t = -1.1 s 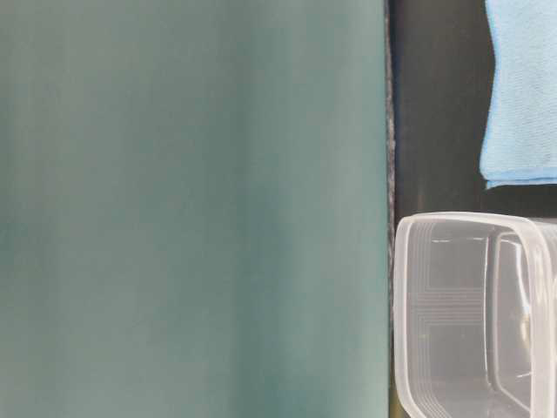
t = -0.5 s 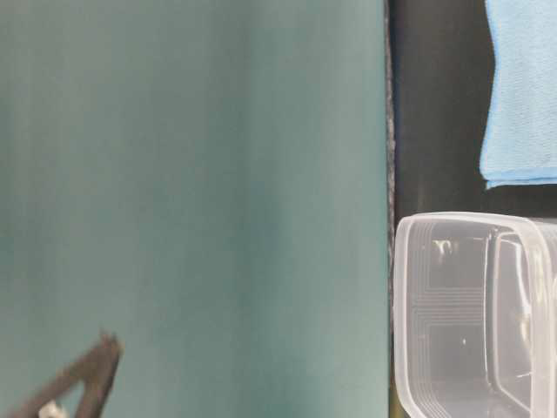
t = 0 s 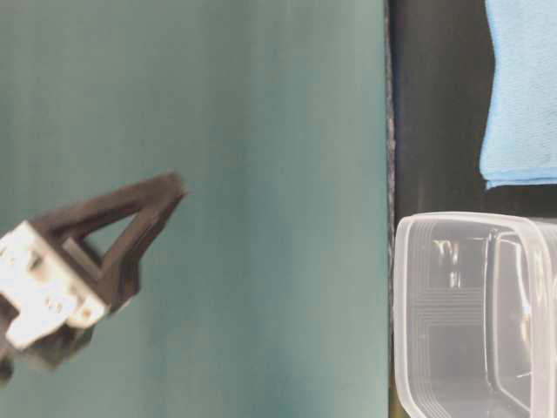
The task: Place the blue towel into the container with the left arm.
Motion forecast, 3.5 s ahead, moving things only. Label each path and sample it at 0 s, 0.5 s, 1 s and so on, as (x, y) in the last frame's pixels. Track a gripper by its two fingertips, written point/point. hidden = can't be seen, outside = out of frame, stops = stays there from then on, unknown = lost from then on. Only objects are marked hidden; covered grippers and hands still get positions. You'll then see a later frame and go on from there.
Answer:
light blue towel: (525, 93) (525, 93) (525, 93) (531, 87) (319, 127) (335, 187) (411, 252) (487, 317)
black robot gripper: (184, 188)/(176, 177) (399, 65)/(394, 57) (555, 50)/(555, 38) (555, 50)/(555, 45) (296, 124)/(294, 117) (262, 192)/(255, 181) (288, 257)/(276, 242) (314, 323)/(297, 303)

